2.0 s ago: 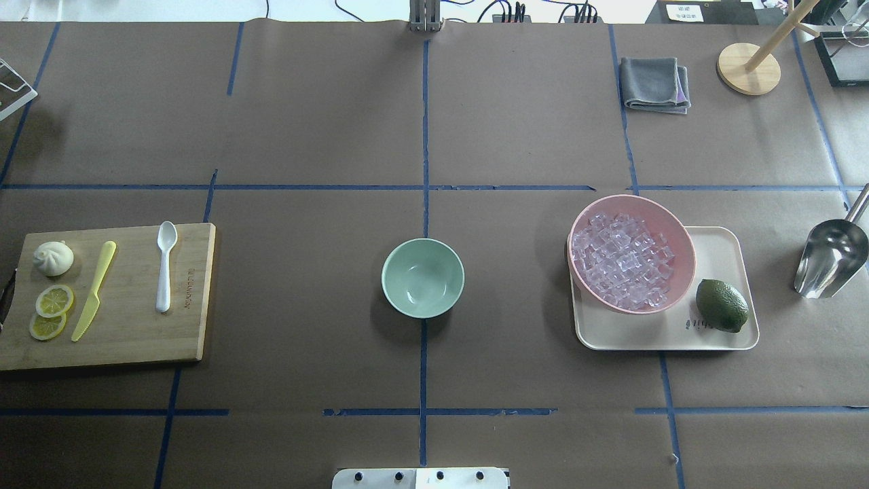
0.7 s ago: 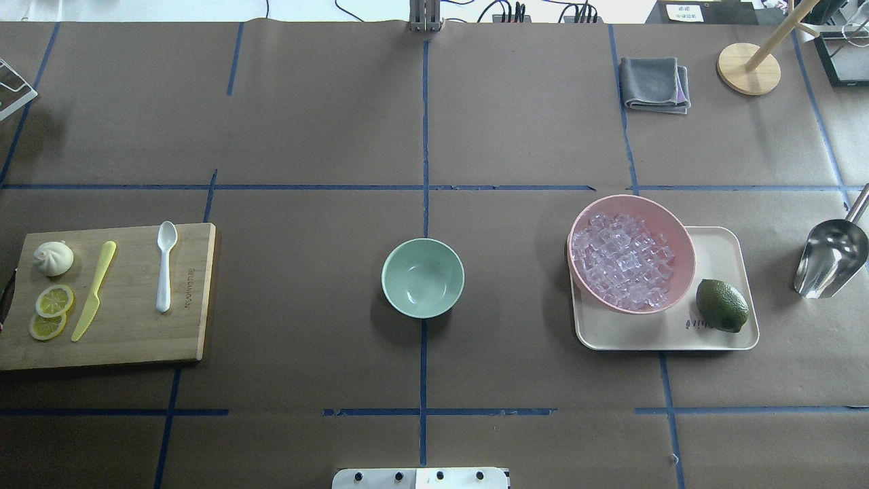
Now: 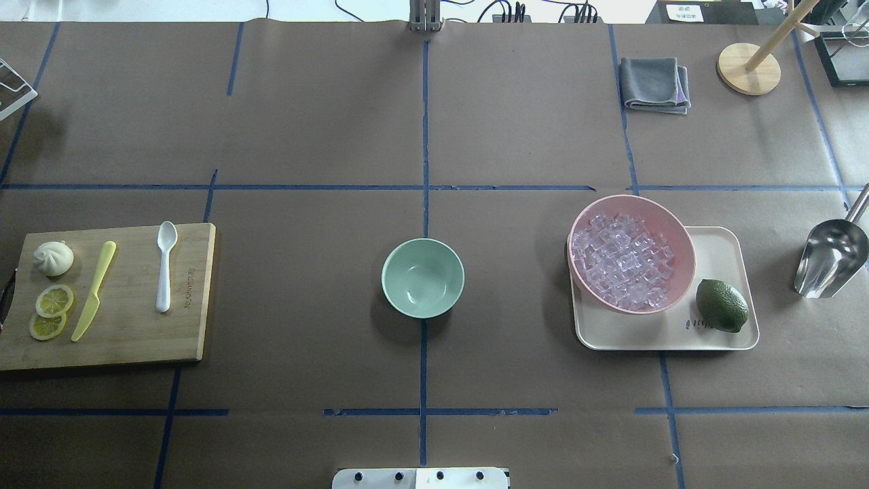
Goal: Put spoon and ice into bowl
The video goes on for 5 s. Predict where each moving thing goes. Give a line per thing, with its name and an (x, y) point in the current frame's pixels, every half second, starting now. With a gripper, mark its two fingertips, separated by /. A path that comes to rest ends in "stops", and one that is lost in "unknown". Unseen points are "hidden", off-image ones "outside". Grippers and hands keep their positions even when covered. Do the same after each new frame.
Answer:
white plastic spoon: (166, 265) (166, 265) (166, 265) (166, 265) (166, 265) (166, 265) (169, 265) (172, 262) (203, 241) (283, 237) (359, 265)
robot's left gripper: outside outside/(24, 225) (39, 242)/(88, 241) (100, 256)/(150, 252) (124, 269)/(174, 267) (138, 277)/(185, 277) (162, 282)/(181, 282) (167, 281)/(178, 281) (192, 256)/(203, 257) (282, 250)/(291, 255) (356, 281)/(365, 286)

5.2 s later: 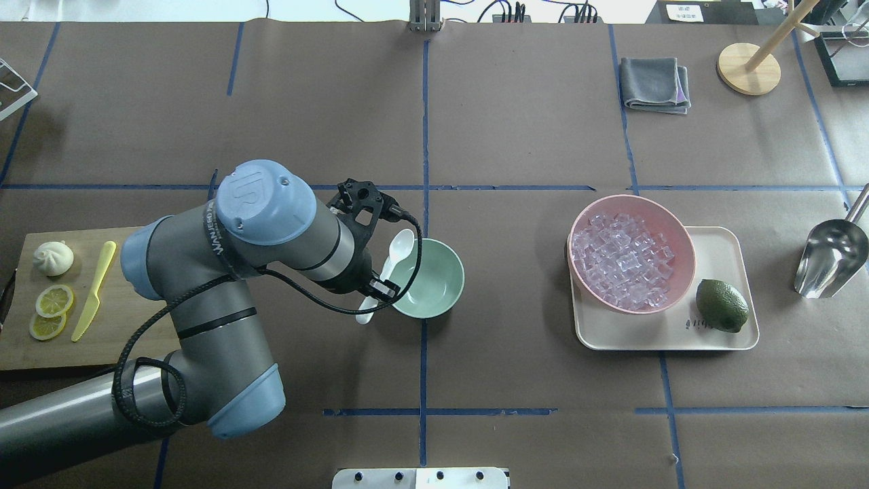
white plastic spoon: (386, 274) (411, 295) stops
robot's left gripper: (374, 289)/(383, 294) (393, 299)/(415, 310) (367, 292)/(414, 313) (278, 245)/(323, 267) (133, 191)/(183, 213) outside/(6, 175) outside outside stops
robot's right gripper: outside outside outside outside outside (825, 219)/outside (756, 214)/(810, 204) (664, 236)/(718, 225) (606, 253)/(656, 241) (595, 258)/(639, 248) (608, 262)/(635, 255)

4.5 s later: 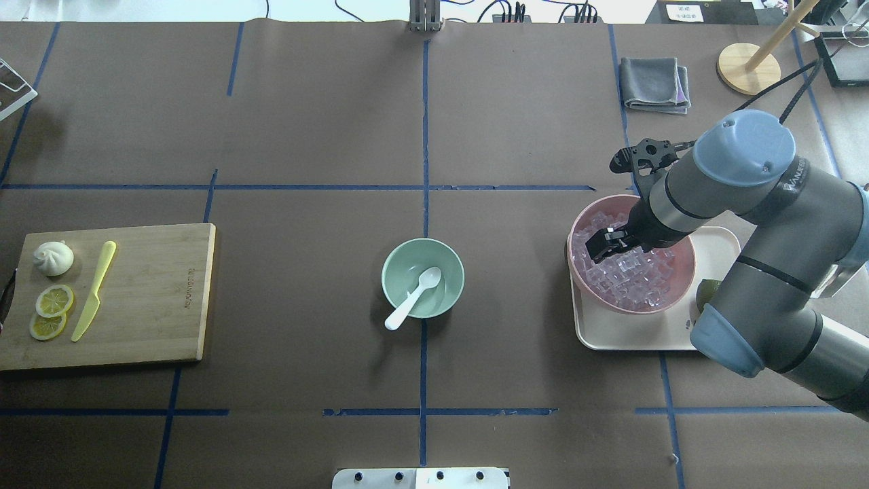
clear ice cube: (612, 257) (612, 257) (612, 256) (600, 255) (555, 258) (475, 268) (432, 274) hidden hidden (436, 274) (436, 274)
robot's right gripper: (595, 258)/(639, 248) (607, 261)/(636, 255) (615, 262)/(630, 258) (607, 260)/(622, 257) (549, 251)/(565, 255) (468, 263)/(483, 269) (423, 263)/(437, 270) (423, 270)/(437, 277) (408, 263)/(450, 283) (413, 241)/(462, 261) (481, 180)/(536, 192)

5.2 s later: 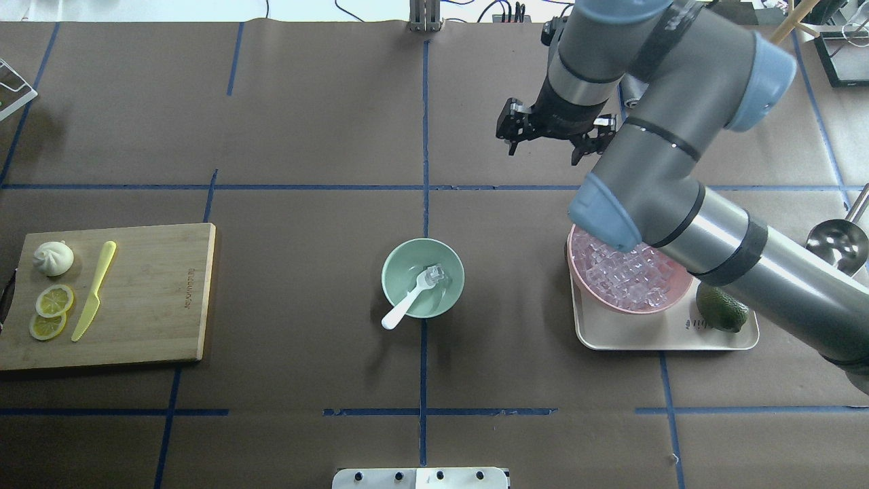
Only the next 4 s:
robot's right gripper: (516, 150)/(573, 159) (667, 113)/(727, 112) (834, 160)/outside outside outside stops

